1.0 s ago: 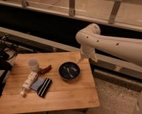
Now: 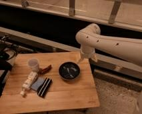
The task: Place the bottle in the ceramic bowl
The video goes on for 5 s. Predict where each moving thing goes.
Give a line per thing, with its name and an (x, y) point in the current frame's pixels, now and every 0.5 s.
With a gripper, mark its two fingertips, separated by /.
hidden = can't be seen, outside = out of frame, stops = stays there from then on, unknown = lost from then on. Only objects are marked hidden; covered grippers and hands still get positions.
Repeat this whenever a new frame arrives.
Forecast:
robot's right gripper: (78, 63)/(95, 61) (78, 63)/(95, 61) (78, 63)/(95, 61) (73, 61)/(90, 58) (69, 60)/(84, 56) (66, 60)/(82, 55) (65, 59)/(81, 54) (61, 58)/(76, 52) (58, 58)/(73, 52) (56, 57)/(72, 51) (53, 57)/(69, 51)

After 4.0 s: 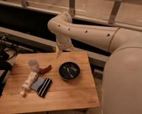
robot's right gripper: (58, 58)/(73, 52) (56, 57)/(72, 51) (53, 57)/(69, 51) (51, 58)/(66, 51) (48, 58)/(64, 51) (46, 59)/(62, 51) (43, 60)/(59, 52) (38, 65)/(55, 56) (30, 71)/(48, 61) (26, 77)/(44, 66) (25, 77)/(43, 67)

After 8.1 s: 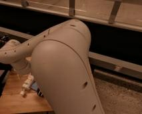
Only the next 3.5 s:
robot's right gripper: (23, 80)/(41, 76) (23, 82)/(41, 79) (23, 83)/(41, 79) (21, 80)/(39, 77) (20, 78)/(38, 75) (19, 79)/(37, 76) (20, 79)/(37, 77) (24, 76)/(39, 77)

